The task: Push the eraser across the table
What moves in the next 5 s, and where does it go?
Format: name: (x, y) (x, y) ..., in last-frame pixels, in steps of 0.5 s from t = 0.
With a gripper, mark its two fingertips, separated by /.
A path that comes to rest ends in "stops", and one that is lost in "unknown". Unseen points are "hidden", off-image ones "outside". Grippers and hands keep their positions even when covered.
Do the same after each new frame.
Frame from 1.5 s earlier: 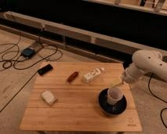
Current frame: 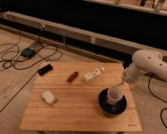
robot's right gripper: (112, 88)/(129, 87) (112, 88)/(129, 87) (112, 88)/(129, 87) (109, 84)/(126, 83) (96, 78)/(112, 73) (83, 77)/(96, 70) (69, 78)/(79, 67) (59, 76)/(69, 65) (49, 76)/(60, 65) (42, 76)/(53, 66) (42, 76)/(53, 66)

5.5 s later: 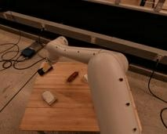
robot's right gripper: (44, 72)/(55, 62) (42, 70)/(52, 58) (37, 68)/(46, 56) (35, 66)/(44, 56) (33, 66)/(42, 56) (35, 68)/(43, 59) (34, 71)/(43, 62) (34, 73)/(42, 64) (35, 75)/(43, 66) (36, 77)/(44, 68) (37, 78)/(46, 70)

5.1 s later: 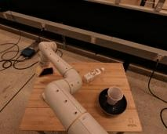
black eraser: (45, 72) (45, 73) (45, 74) (45, 75) (44, 75) (44, 76) (44, 76) (44, 77) (44, 77) (44, 78) (44, 79)
robot's right gripper: (37, 78)/(45, 70) (34, 79)/(42, 71) (35, 81)/(43, 73) (35, 82)/(43, 73) (35, 82)/(43, 74) (35, 83)/(42, 75) (35, 83)/(42, 75) (35, 84)/(42, 75) (35, 84)/(42, 76) (35, 84)/(42, 76) (34, 86)/(42, 77)

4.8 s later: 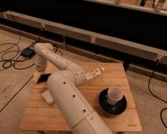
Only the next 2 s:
black eraser: (44, 78) (44, 80) (44, 82) (42, 85) (41, 86)
robot's right gripper: (34, 85)/(42, 77) (34, 87)/(41, 78) (34, 89)/(41, 80) (33, 93)/(39, 83) (32, 98)/(38, 87)

